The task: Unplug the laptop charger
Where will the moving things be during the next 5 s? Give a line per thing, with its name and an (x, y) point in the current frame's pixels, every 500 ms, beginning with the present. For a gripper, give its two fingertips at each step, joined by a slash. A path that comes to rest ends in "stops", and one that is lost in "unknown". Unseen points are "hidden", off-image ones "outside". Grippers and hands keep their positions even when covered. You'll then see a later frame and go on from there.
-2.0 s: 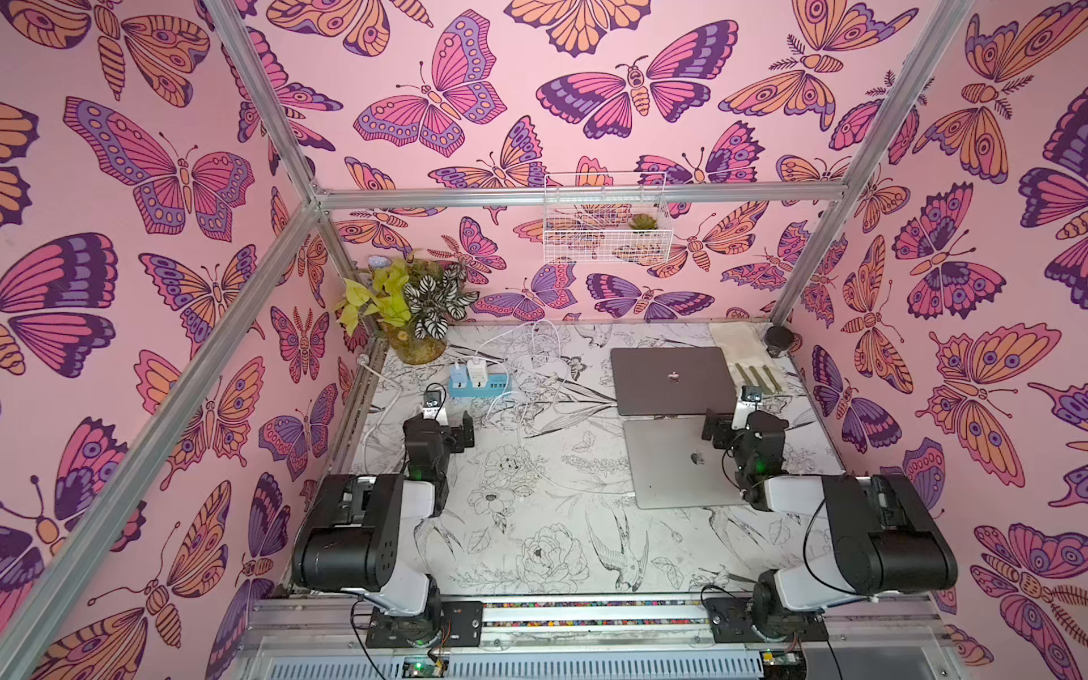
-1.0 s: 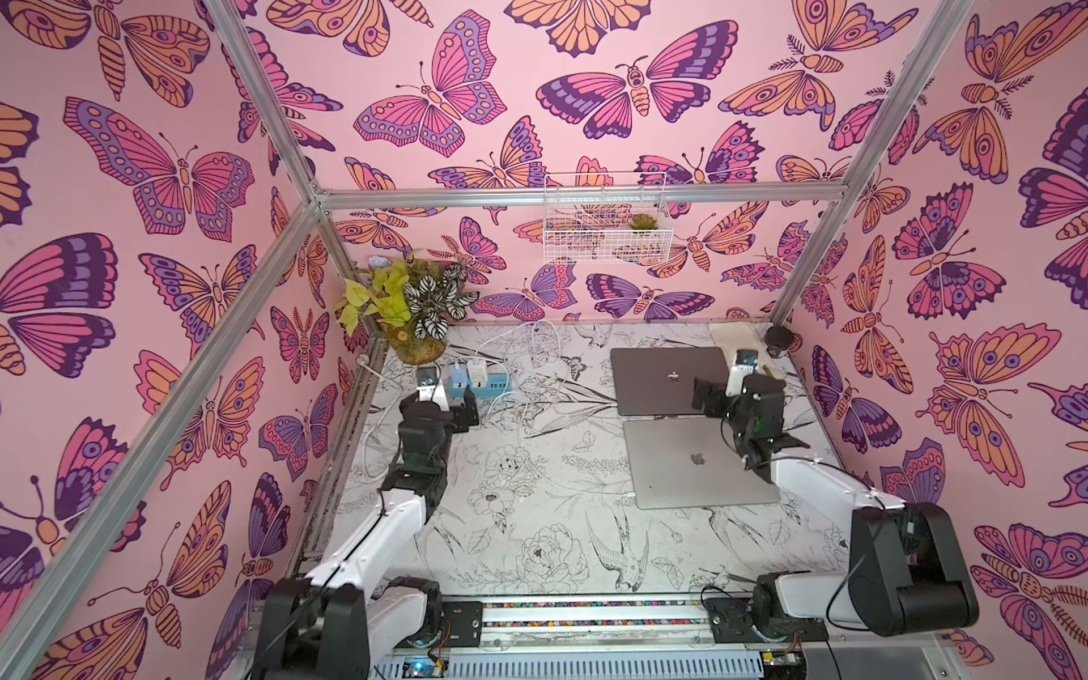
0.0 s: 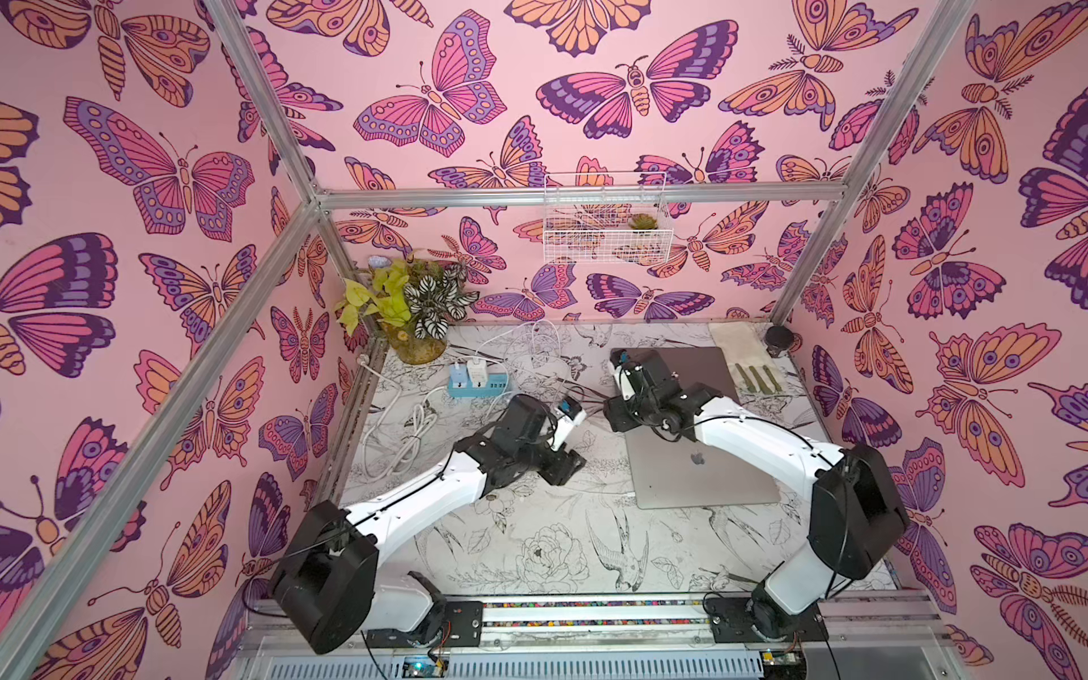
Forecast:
left gripper: (573, 454)/(575, 474) (619, 490)/(613, 512) (622, 493)/(619, 501) (620, 493)/(617, 500) (607, 494)/(603, 502) (597, 501)/(593, 510) (578, 486)/(575, 505) (575, 464)/(583, 483) (464, 371)/(481, 377) (460, 367)/(463, 388) (460, 366)/(464, 387)
right gripper: (609, 423)/(615, 406) (624, 436)/(629, 420) (625, 440)/(631, 425) (622, 447)/(631, 434) (621, 450)/(631, 437) (620, 450)/(631, 439) (620, 450)/(631, 439) (619, 444)/(627, 430) (571, 410)/(571, 390) (541, 402)/(543, 385) (534, 399)/(537, 382)

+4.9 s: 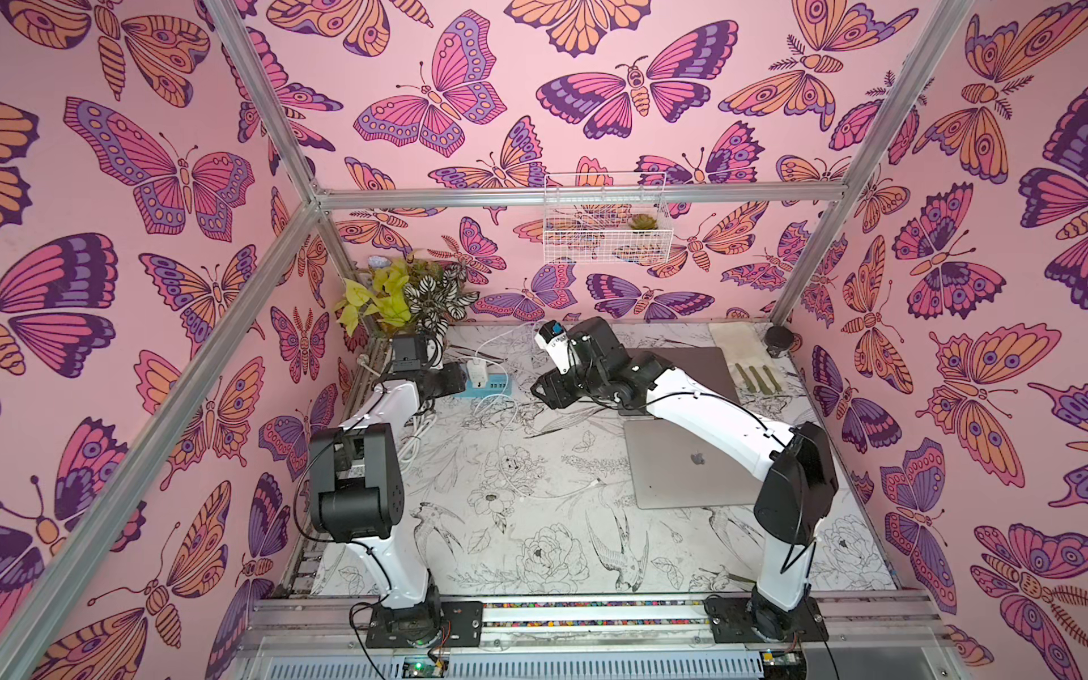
blue power strip: (479, 384) (479, 384) (479, 384) (479, 384) (479, 384) (479, 384) (479, 384) (490, 390) (495, 396) stops
light blue charger: (461, 374) (461, 374) (461, 374) (461, 374) (461, 374) (461, 374) (461, 374) (470, 381) (476, 390) stops
white charging cable: (510, 461) (510, 461) (510, 461) (510, 461) (510, 461) (510, 461) (510, 461) (518, 457) (531, 450) stops
bundled white power cord: (405, 437) (405, 437) (405, 437) (405, 437) (405, 437) (405, 437) (405, 437) (418, 445) (423, 462) stops
left gripper: (462, 367)/(466, 388) (452, 364)/(455, 384) (440, 360)/(444, 381) (440, 368)/(444, 389) (439, 376)/(445, 398) (437, 381)/(444, 404) (438, 380)/(444, 396) (447, 394)/(450, 411) (452, 410)/(457, 428) (458, 395)/(466, 414) (464, 389)/(471, 408)
right gripper: (534, 398)/(537, 381) (533, 402)/(535, 385) (532, 406)/(532, 389) (538, 409)/(535, 392) (543, 412)/(538, 395) (549, 417)/(542, 400) (556, 420)/(545, 403) (560, 420)/(547, 403) (549, 421)/(535, 404) (517, 406)/(503, 390) (501, 398)/(486, 382)

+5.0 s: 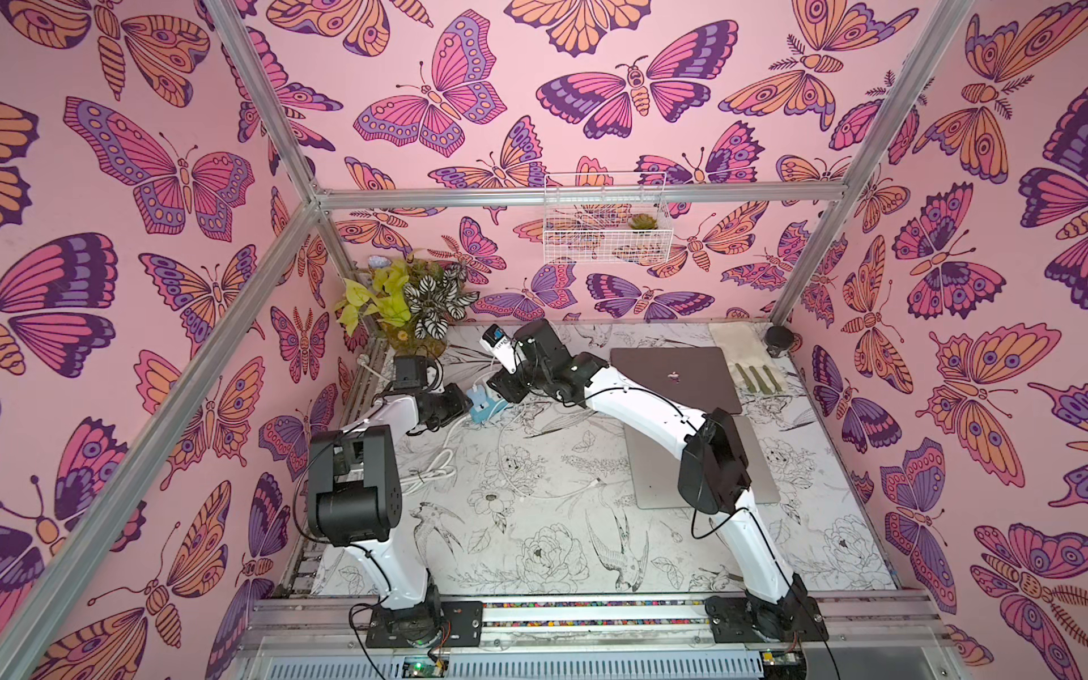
white charging cable: (539, 447) (539, 447) (539, 447) (539, 447) (539, 447) (539, 447) (544, 436) (558, 446) (571, 464) stops
right gripper: (501, 398)/(486, 382) (495, 389)/(476, 372) (496, 391)/(479, 376) (495, 391)/(478, 377) (493, 393)/(482, 380) (490, 390)/(483, 382) (486, 368)/(479, 359) (523, 399)/(516, 390) (555, 455)/(547, 446) (569, 477)/(550, 458) (582, 472)/(559, 450)

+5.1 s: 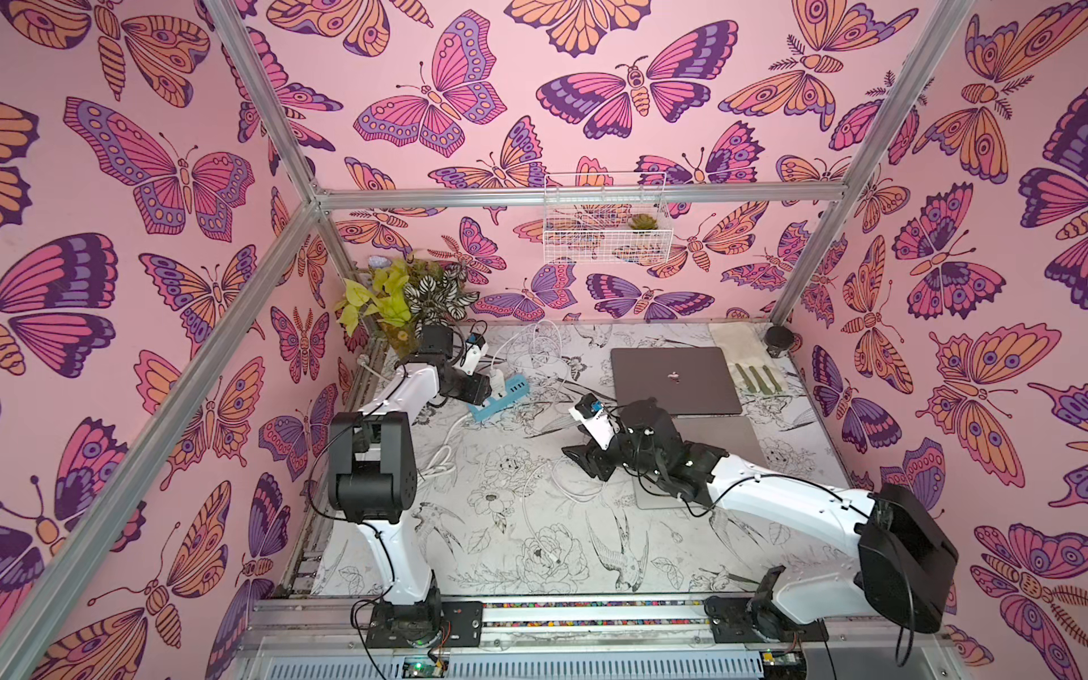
light blue charger: (479, 394) (483, 396) (484, 396) (482, 392) (475, 375) (583, 476) (585, 482) (582, 468) stops
left gripper: (486, 384)/(481, 405) (490, 391)/(481, 406) (488, 391)/(479, 406) (487, 387)/(477, 404) (475, 370)/(481, 380) (590, 469)/(576, 486) (593, 477)/(578, 493) (590, 461)/(577, 477) (593, 456)/(581, 476) (614, 402)/(601, 420) (615, 404)/(603, 418)
right gripper: (585, 471)/(561, 449) (592, 476)/(568, 452) (595, 479)/(571, 454) (595, 481)/(571, 455) (611, 481)/(587, 451) (627, 427)/(665, 425) (627, 427)/(665, 425) (625, 428)/(663, 425) (625, 421)/(660, 418) (633, 376)/(653, 371) (637, 390)/(645, 372)

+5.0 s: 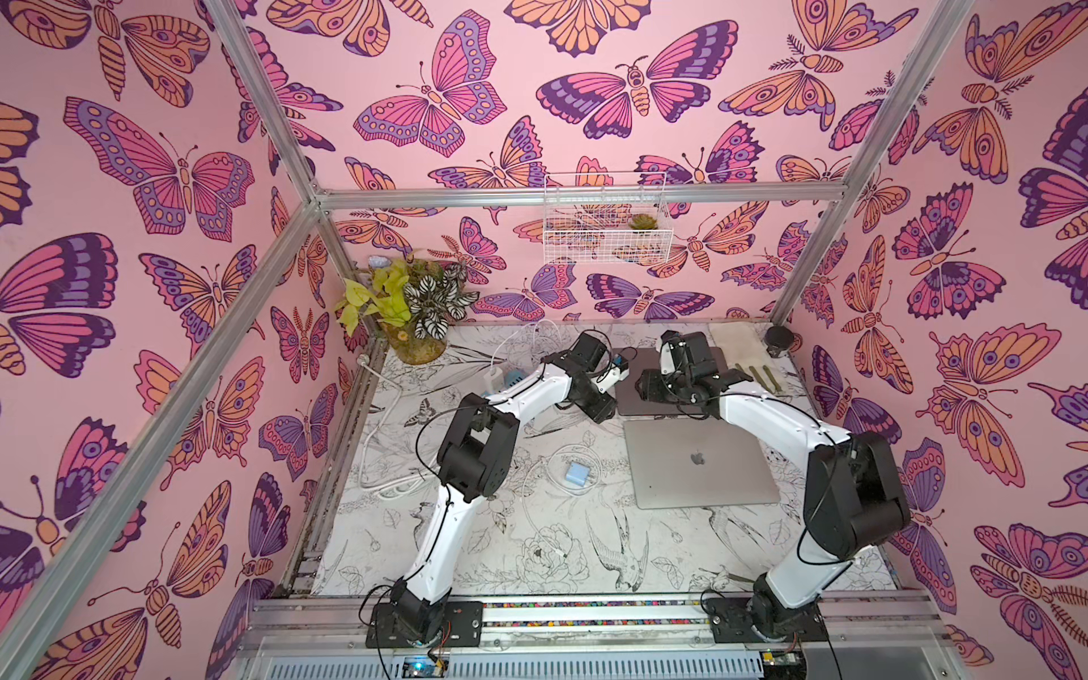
bundled white power cord: (403, 473) (403, 473) (403, 473) (403, 473) (406, 471) (422, 464) stops
left gripper: (615, 405)/(604, 418) (605, 403)/(598, 413) (597, 399)/(590, 408) (585, 386)/(573, 401) (564, 361)/(559, 381) (486, 381)/(490, 398) (476, 371)/(479, 388) (481, 374)/(484, 389) stops
right gripper: (637, 391)/(644, 372) (635, 390)/(642, 371) (636, 391)/(643, 372) (637, 393)/(643, 374) (607, 383)/(612, 366) (551, 369)/(542, 352) (532, 374)/(522, 359) (527, 371)/(517, 355) (520, 376)/(508, 361) stops

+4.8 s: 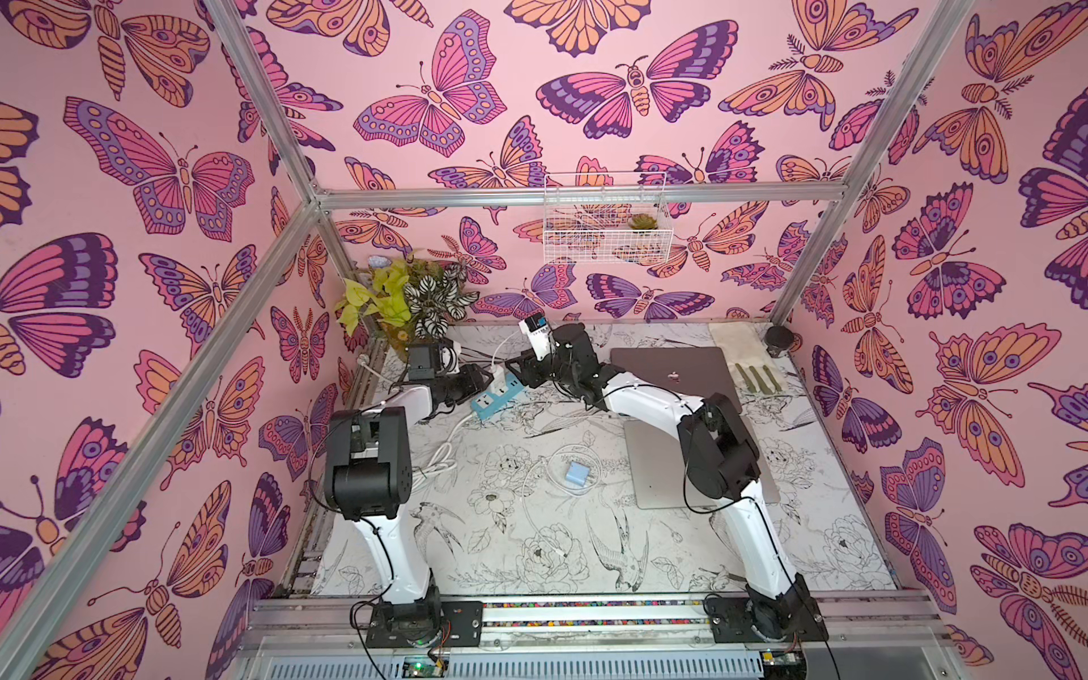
right gripper: (517, 377)/(505, 362) (507, 374)/(493, 359) (500, 374)/(486, 359) (502, 374)/(488, 359) (504, 374)/(490, 359) (505, 373)/(493, 359) (505, 371)/(494, 357) (503, 369)/(493, 356) (503, 369)/(493, 355) (502, 361)/(492, 347) (507, 348)/(496, 332)

